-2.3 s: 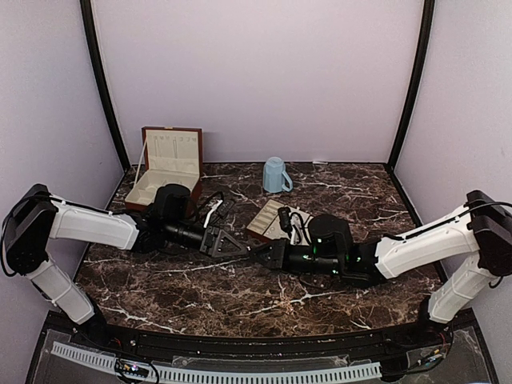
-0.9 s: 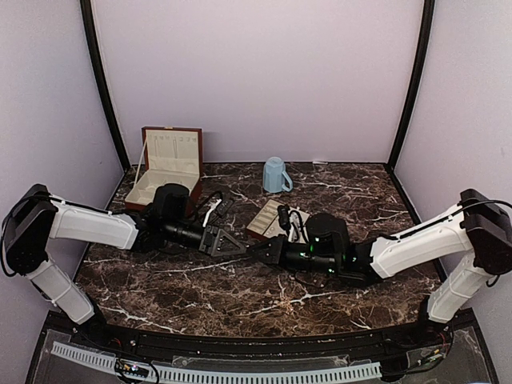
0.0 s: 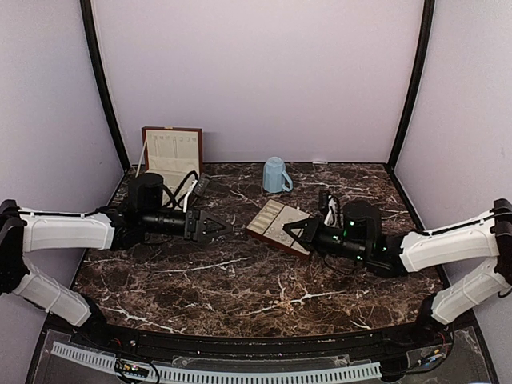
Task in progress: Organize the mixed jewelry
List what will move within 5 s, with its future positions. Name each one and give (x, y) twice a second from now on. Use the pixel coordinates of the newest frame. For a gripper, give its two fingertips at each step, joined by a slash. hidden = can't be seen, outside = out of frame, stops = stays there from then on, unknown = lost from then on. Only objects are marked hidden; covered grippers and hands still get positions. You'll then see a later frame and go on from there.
small stud earring: (282, 226) (303, 220) (308, 223) (302, 226) (297, 225) stops
robot's left gripper: (228, 227)/(232, 229) (224, 225)/(229, 227) (223, 225)/(228, 228) (223, 225)/(227, 227) (230, 226)/(231, 234) (234, 229)/(236, 240) (231, 226)/(234, 237) (228, 223)/(230, 235) stops
robot's right gripper: (285, 227)/(286, 227) (307, 221)/(308, 221) (312, 223)/(312, 224) (305, 229)/(305, 229) (291, 222)/(292, 223) (291, 224)/(291, 224) (299, 225)/(299, 226) stops

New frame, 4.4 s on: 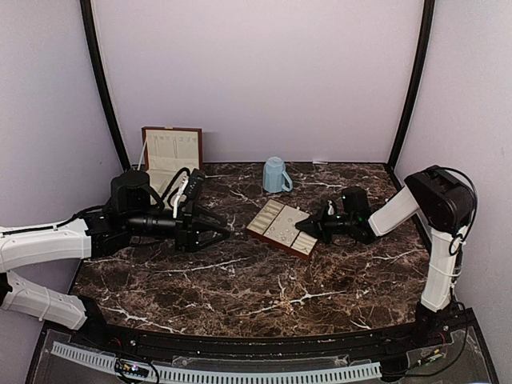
robot's right gripper: (297, 225)/(297, 226) (298, 225)/(298, 226) (299, 225)/(299, 226) (298, 226)/(298, 226) (298, 226)/(298, 227) (297, 226)/(297, 227) (297, 226)/(297, 227) (298, 226)/(298, 227) (300, 228)/(300, 228) (300, 227)/(301, 228) (305, 221)/(308, 225)

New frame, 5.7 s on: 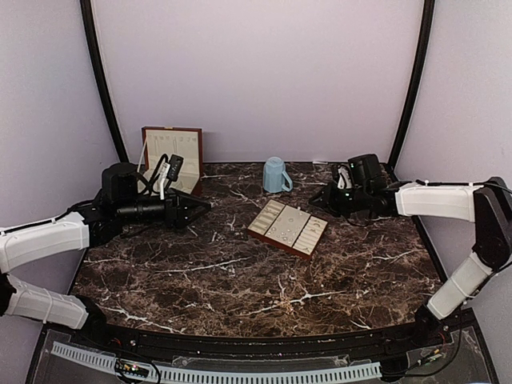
small stud earring: (315, 282) (315, 282) (315, 282) (315, 282) (315, 282) (315, 282) (315, 282) (315, 282) hidden (278, 265) (276, 266)
robot's left gripper: (201, 201)/(209, 207) (193, 197)/(204, 203) (192, 197)/(204, 203) (191, 196)/(204, 202) (192, 196)/(204, 202) (192, 196)/(204, 202) (192, 197)/(204, 203) (192, 196)/(204, 202) (196, 197)/(208, 203) (229, 244)/(240, 252) (257, 259)/(266, 268)
robot's right gripper: (309, 202)/(314, 205) (315, 215)/(327, 217) (313, 253)/(326, 251) (313, 275)/(325, 273) (317, 276)/(326, 275) (318, 282)/(325, 281) (320, 285)/(326, 284) (321, 284)/(325, 284) (310, 276)/(313, 276) (285, 267)/(289, 267) (278, 267)/(281, 267)

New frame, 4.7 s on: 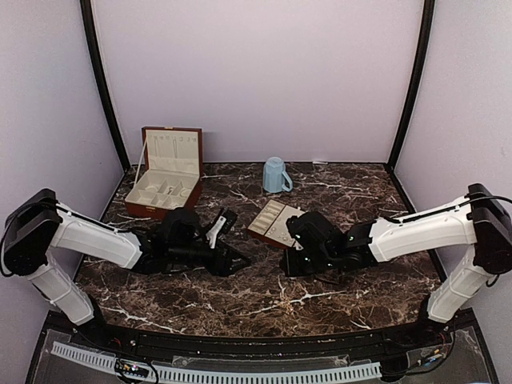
small stud earring: (278, 265) (275, 267) (273, 268) (272, 269) (272, 269) (269, 267) (266, 264) (263, 263) stops
robot's left gripper: (240, 254)/(250, 262) (261, 262)/(268, 270) (266, 269)/(270, 274) (270, 270)/(272, 274) (270, 272)/(272, 274) (271, 274)/(272, 275) (266, 269)/(266, 269) stops
robot's right gripper: (281, 265)/(284, 265) (277, 267)/(280, 267) (275, 267)/(278, 266) (274, 267)/(277, 267) (273, 269)/(276, 268) (272, 270)/(276, 269) (276, 254)/(290, 253) (270, 256)/(278, 257) (262, 260)/(267, 261) (260, 261)/(264, 262) (260, 262)/(262, 262)

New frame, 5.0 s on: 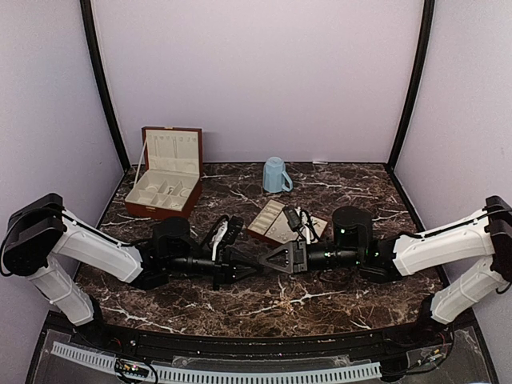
small stud earring: (261, 262) (272, 249) (288, 233) (300, 218) stops
robot's left gripper: (262, 269)/(262, 269) (261, 263)/(262, 274) (236, 228)/(244, 240) (180, 182)/(193, 185) (165, 185)/(180, 190) stops
robot's right gripper: (260, 262)/(262, 262) (264, 255)/(266, 255) (292, 235)/(296, 236) (303, 218)/(307, 218) stops

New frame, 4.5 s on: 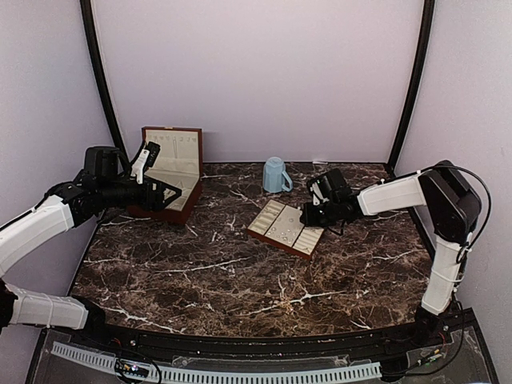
robot's left gripper: (166, 187)/(180, 192) (166, 187)/(180, 192) (166, 187)/(180, 192) (158, 186)/(174, 192) (152, 182)/(169, 189) stops
robot's right gripper: (301, 219)/(305, 219) (301, 219)/(307, 219) (303, 219)/(310, 219) (313, 213)/(319, 213) (324, 265)/(331, 265) (314, 272)/(321, 273) (315, 275)/(321, 276) (306, 276)/(312, 277) (295, 276)/(301, 277) (307, 280)/(314, 281) (311, 284)/(316, 284)

